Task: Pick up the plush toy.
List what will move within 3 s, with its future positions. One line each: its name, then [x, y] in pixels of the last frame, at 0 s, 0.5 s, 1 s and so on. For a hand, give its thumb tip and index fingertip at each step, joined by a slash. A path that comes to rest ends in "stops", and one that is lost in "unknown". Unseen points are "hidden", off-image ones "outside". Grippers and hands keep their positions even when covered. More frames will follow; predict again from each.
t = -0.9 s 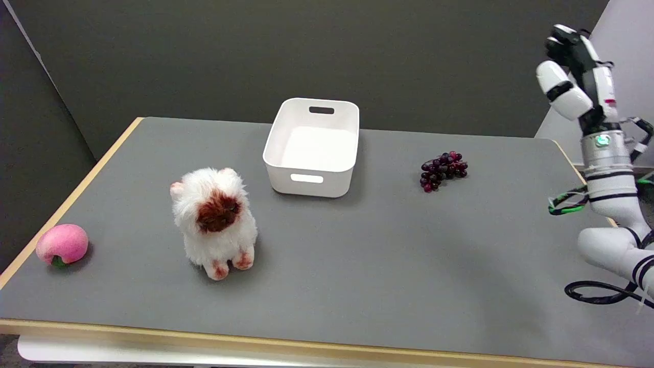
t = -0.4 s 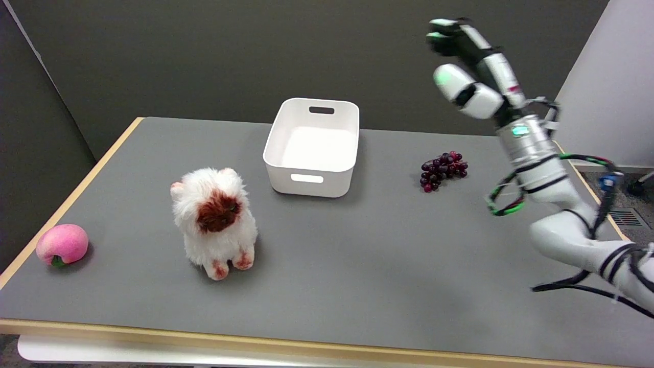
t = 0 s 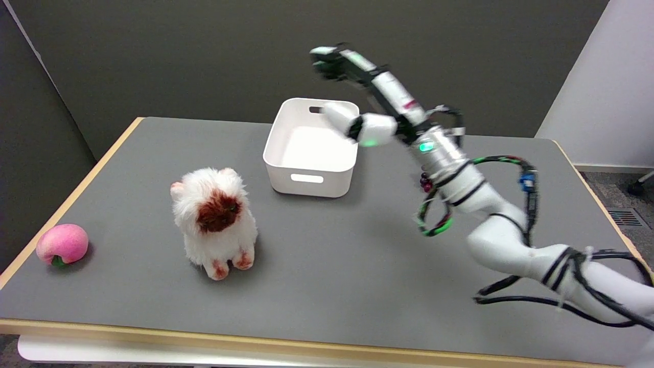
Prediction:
white and brown plush cat: [215, 222] [215, 222] [215, 222] [215, 222] [215, 223] [217, 227] [219, 194]
white robot hand: [324, 108]/[312, 51] [232, 144]/[218, 84] [197, 169]/[188, 114] [201, 197]/[197, 149] [209, 211]/[204, 170] [211, 224]/[218, 184] [214, 193]/[226, 151]

